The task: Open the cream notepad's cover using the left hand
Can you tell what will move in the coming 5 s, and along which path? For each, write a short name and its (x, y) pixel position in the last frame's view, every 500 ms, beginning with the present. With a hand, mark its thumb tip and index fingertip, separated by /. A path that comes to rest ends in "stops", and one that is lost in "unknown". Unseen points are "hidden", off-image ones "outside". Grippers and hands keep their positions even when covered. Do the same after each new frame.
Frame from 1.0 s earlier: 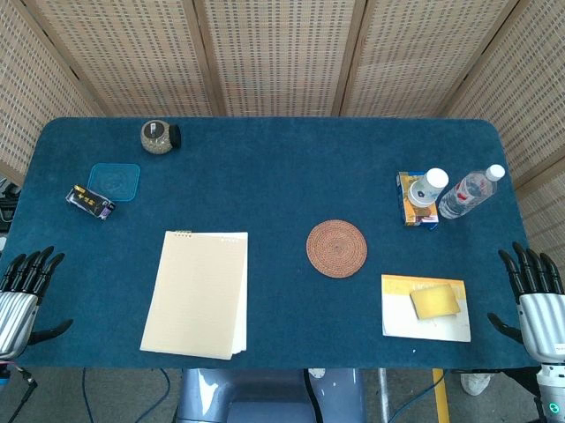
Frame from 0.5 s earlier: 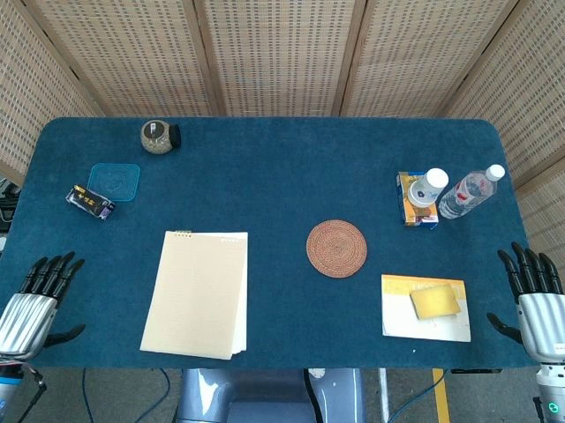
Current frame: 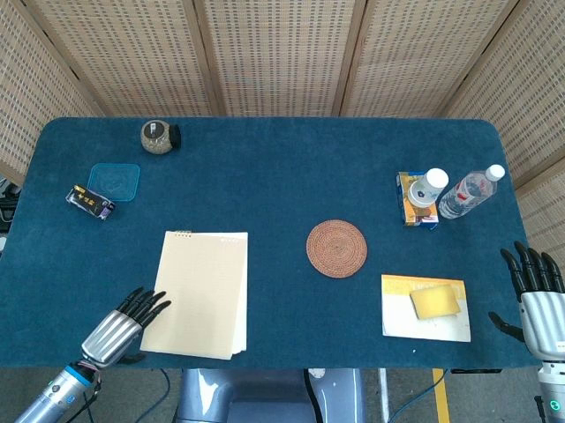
cream notepad: (200, 293) (200, 293) (200, 292) (203, 287) (205, 284) (205, 283) (206, 284) (208, 287) (208, 303) (205, 290) (197, 263)
left robot hand: (146, 356)/(170, 302) (162, 357)/(187, 313) (163, 353)/(189, 311) (166, 345)/(190, 307) (165, 339)/(192, 296) (166, 338)/(195, 290) (170, 334)/(195, 297) (176, 325)/(188, 312) (169, 327)/(177, 321) (156, 243)/(162, 230) (132, 189)/(120, 155)

